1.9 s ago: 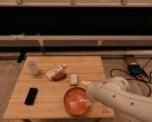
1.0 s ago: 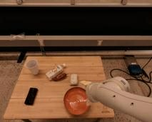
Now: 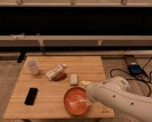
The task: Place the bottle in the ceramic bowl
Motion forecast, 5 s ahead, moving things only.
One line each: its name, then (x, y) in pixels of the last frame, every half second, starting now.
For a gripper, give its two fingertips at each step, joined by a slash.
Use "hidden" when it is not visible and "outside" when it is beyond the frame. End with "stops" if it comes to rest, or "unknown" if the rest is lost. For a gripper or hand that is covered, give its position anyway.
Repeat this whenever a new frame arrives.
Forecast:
robot's right gripper: (87, 103)/(79, 83) (87, 103)/(79, 83) (84, 96)/(74, 78) (73, 81)/(62, 67) (65, 74)/(53, 64) (61, 72)/(49, 65) (60, 73)/(48, 66) (60, 75)/(48, 68) stops

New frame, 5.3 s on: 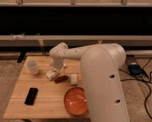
white labeled bottle: (55, 72) (55, 72) (55, 72) (55, 72) (52, 72) (50, 72) (53, 78) (59, 86) (67, 95) (72, 100) (77, 99)
robot's right gripper: (61, 75)/(49, 68) (61, 75)/(48, 68) (62, 72)/(49, 65) (59, 72)/(47, 68) (55, 72)/(50, 70) (53, 71)/(50, 69) (56, 75)/(53, 73) (64, 83)/(60, 80) (73, 92)/(70, 89) (80, 103)/(73, 92) (87, 102)/(77, 86)

